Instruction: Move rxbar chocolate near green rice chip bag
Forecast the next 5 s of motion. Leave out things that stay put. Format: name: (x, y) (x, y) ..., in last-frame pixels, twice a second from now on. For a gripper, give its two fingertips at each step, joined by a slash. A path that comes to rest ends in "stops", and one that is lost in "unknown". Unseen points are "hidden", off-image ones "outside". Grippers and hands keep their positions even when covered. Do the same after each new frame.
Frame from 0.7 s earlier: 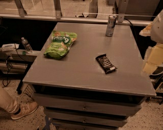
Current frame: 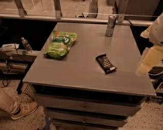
black chocolate rxbar: (106, 64) (106, 64) (106, 64) (106, 64) (106, 64) (106, 64) (106, 64) (105, 64) (103, 65) (102, 65) (102, 59)
robot gripper with yellow fingers: (138, 74)/(141, 35) (123, 71)/(134, 39) (108, 69)/(128, 43) (104, 70)/(123, 46) (97, 73)/(115, 50) (93, 73)/(111, 53) (92, 73)/(110, 55) (93, 72)/(108, 58) (96, 70)/(105, 61) (97, 68)/(103, 62) (97, 61)/(103, 55)

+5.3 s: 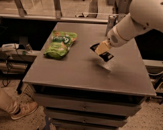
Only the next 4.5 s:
black chocolate rxbar: (102, 52) (96, 50) (91, 47) (80, 45) (73, 43) (74, 43) (74, 43) (77, 48) (79, 50) (79, 50)
robot gripper with yellow fingers: (98, 54)/(103, 49) (92, 52)/(98, 47) (87, 50)/(93, 44) (76, 47)/(82, 42) (70, 45)/(75, 40) (70, 46)/(75, 40) (70, 45)/(75, 40) (66, 49)/(79, 38) (66, 48)/(81, 33) (78, 43)/(94, 27)

